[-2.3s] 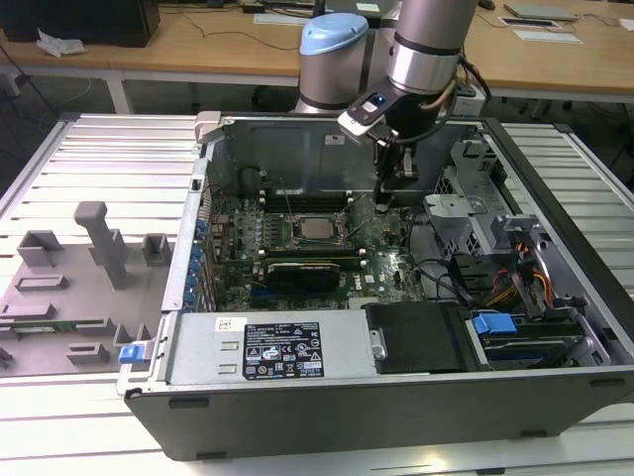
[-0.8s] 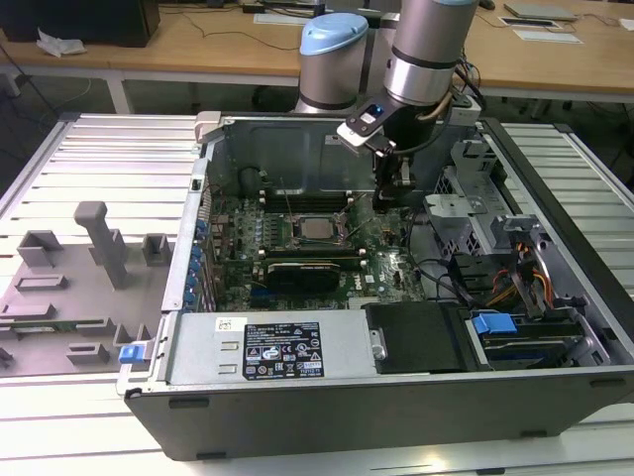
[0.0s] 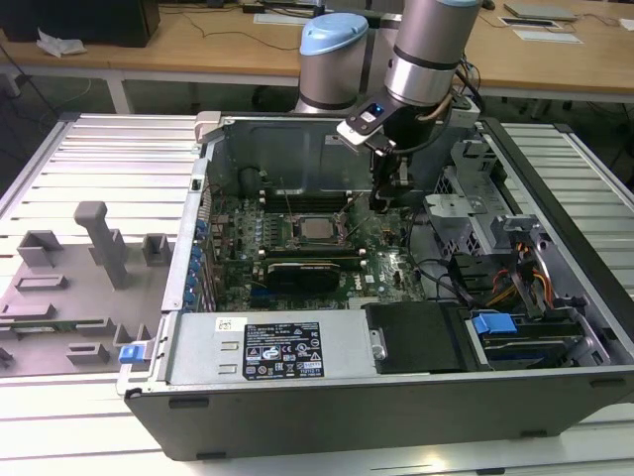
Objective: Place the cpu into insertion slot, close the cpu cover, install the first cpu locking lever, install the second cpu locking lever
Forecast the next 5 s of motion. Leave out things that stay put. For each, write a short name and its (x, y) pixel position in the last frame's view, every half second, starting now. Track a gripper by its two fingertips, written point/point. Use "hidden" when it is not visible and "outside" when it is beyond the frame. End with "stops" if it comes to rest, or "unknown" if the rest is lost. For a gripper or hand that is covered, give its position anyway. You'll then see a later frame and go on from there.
metal CPU socket cover: (356, 214) (348, 214) (340, 213) (327, 221) (318, 228) stops
gripper: (375, 208)/(375, 208) (368, 208)/(368, 208) (358, 208)/(358, 208) (351, 207)/(351, 207) (349, 207)/(349, 207) (342, 208)/(342, 208) (336, 210)/(336, 210) (329, 212)/(329, 211) stops

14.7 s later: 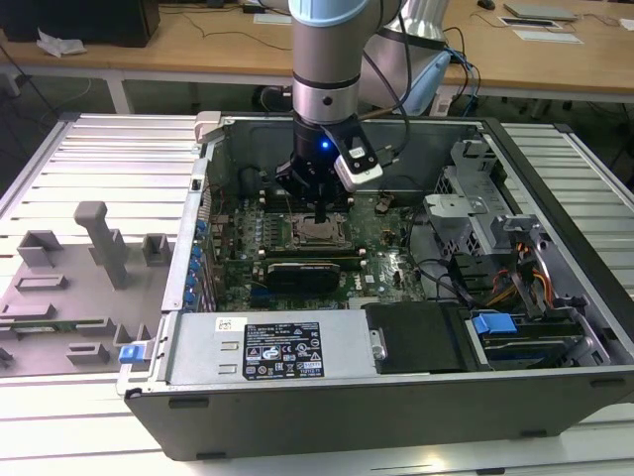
gripper: (321, 219)/(320, 219) (320, 219)/(320, 219) (320, 219)/(320, 219) (320, 219)/(319, 219) (303, 218)/(303, 218) (298, 218)/(298, 218) (298, 215)/(298, 215) (299, 207)/(298, 207) (300, 200)/(299, 200) (296, 199)/(296, 199) (283, 199)/(283, 199)

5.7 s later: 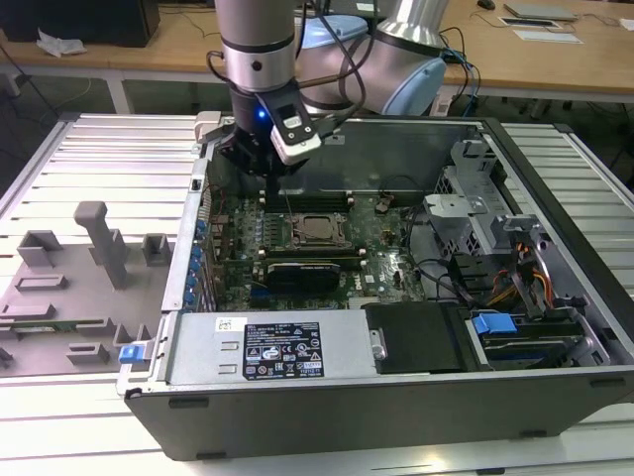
metal CPU locking lever: (287, 199) (287, 199) (287, 199) (290, 199) (298, 198) (311, 206) stops
gripper: (274, 193)/(274, 193) (273, 185)/(273, 185) (273, 184)/(273, 184) (279, 184)/(278, 184) (294, 185)/(294, 185) (308, 186)/(307, 186) (318, 186)/(318, 186) (318, 186)/(318, 186) (323, 186)/(323, 186) stops

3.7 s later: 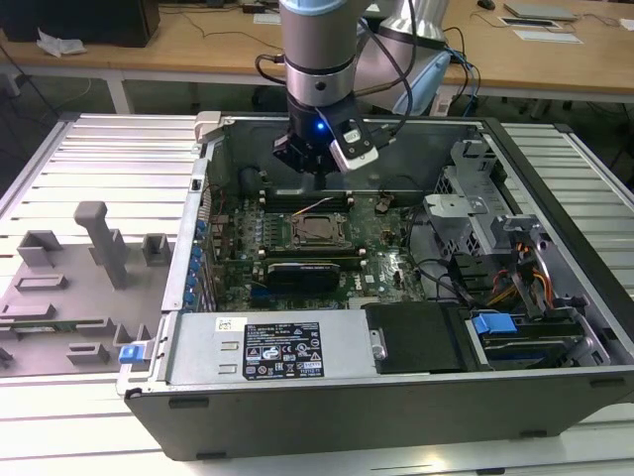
gripper: (320, 186)/(320, 186) (325, 186)/(325, 186) (326, 187)/(325, 187) (324, 190)/(324, 190) (322, 193)/(322, 193) (321, 195)/(321, 195) (321, 197)/(320, 197) (321, 197)/(320, 198) (323, 200)/(322, 200) stops

